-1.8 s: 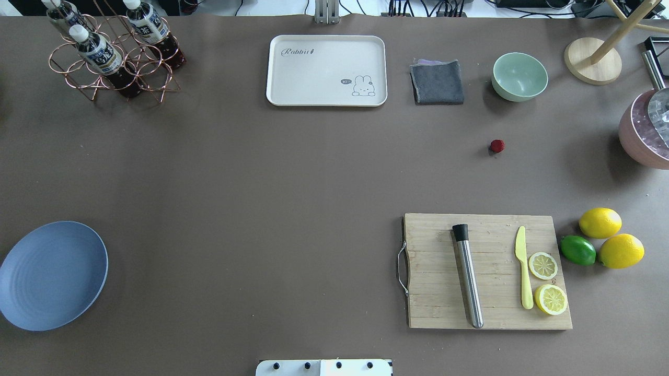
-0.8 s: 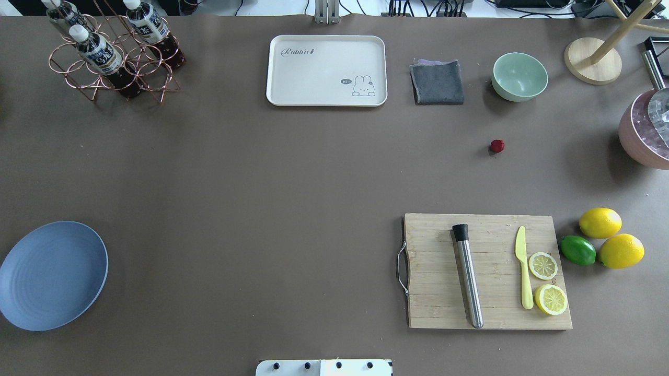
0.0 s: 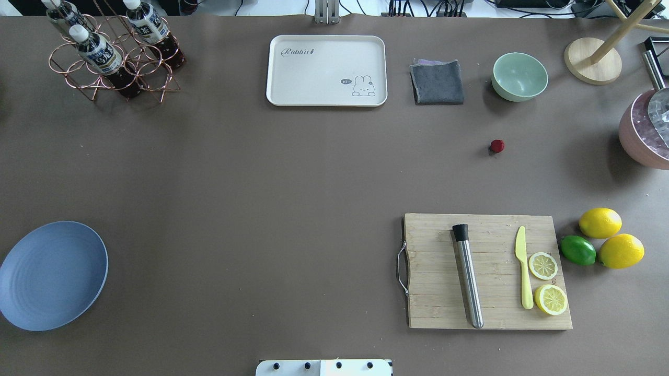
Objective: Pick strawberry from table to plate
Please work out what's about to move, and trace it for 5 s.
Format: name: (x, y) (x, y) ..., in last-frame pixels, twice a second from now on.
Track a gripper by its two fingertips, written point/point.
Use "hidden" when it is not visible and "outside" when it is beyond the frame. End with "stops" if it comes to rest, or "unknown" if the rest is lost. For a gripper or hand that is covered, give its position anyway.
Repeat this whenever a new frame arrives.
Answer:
blue plate: (52, 276) (52, 276) (52, 276) (52, 276) (52, 276) (52, 276) (52, 276) (52, 276) (68, 267) (83, 257) (121, 227)
robot's left gripper: outside outside (10, 186)/(43, 190) (16, 220)/(41, 228) (23, 228)/(42, 238) (21, 235)/(38, 245) (20, 247)/(36, 257) (16, 257)/(27, 264) (22, 263)/(27, 266) (33, 264)/(34, 265) (88, 220)/(90, 220)
robot's right gripper: outside outside (618, 151)/(653, 144) (585, 147)/(619, 139) (582, 148)/(615, 140) (584, 150)/(617, 142) (583, 150)/(616, 142) (583, 151)/(616, 143) (583, 150)/(616, 143) (577, 147)/(611, 139) (545, 135)/(580, 131)

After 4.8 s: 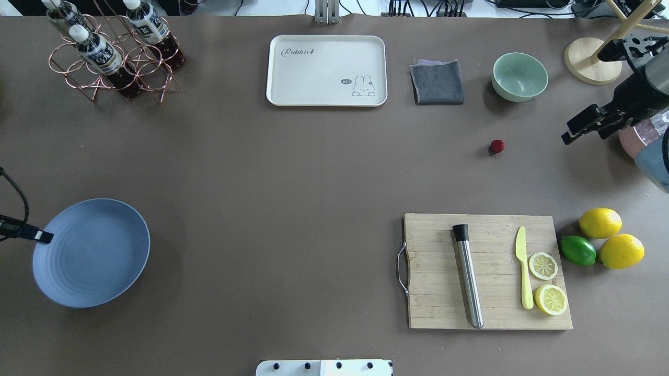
blue plate: (91, 253) (154, 200) (216, 175) (283, 179) (298, 185) stops
red strawberry: (497, 146) (497, 146) (497, 146) (497, 146) (496, 146) (495, 146) (434, 160) (372, 175) (318, 188) (313, 191) (309, 195)
robot's left gripper: (56, 245)/(57, 245) (127, 194)/(129, 194) (200, 183)/(201, 182) (240, 192)/(242, 192) (252, 199)/(254, 198) (251, 203)/(262, 199) (231, 198)/(257, 190) (158, 168)/(189, 163) (102, 155)/(133, 153) (83, 155)/(115, 153) (82, 154)/(113, 152)
robot's right gripper: (564, 141)/(598, 135) (526, 130)/(561, 127) (492, 129)/(525, 125) (479, 137)/(510, 131) (485, 145)/(507, 140) (488, 144)/(499, 141) (438, 128)/(450, 128) (353, 157)/(366, 158) (310, 185)/(322, 187) (304, 190)/(316, 191) (299, 187)/(326, 189)

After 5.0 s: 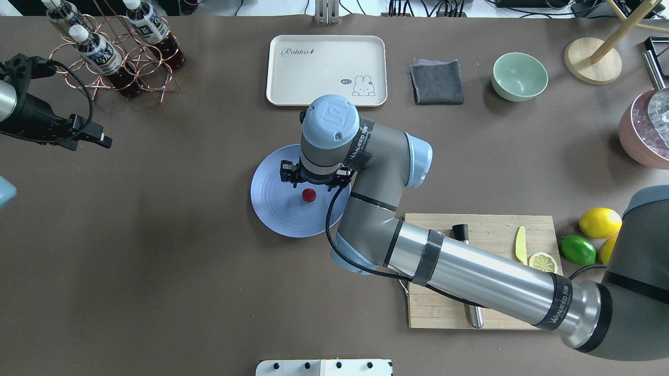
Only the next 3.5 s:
robot's left gripper: (81, 154)/(113, 152) (29, 128)/(61, 129) outside outside outside outside stops
robot's right gripper: (298, 184)/(327, 187) (379, 135)/(418, 137) (576, 100)/(612, 93) outside outside stops

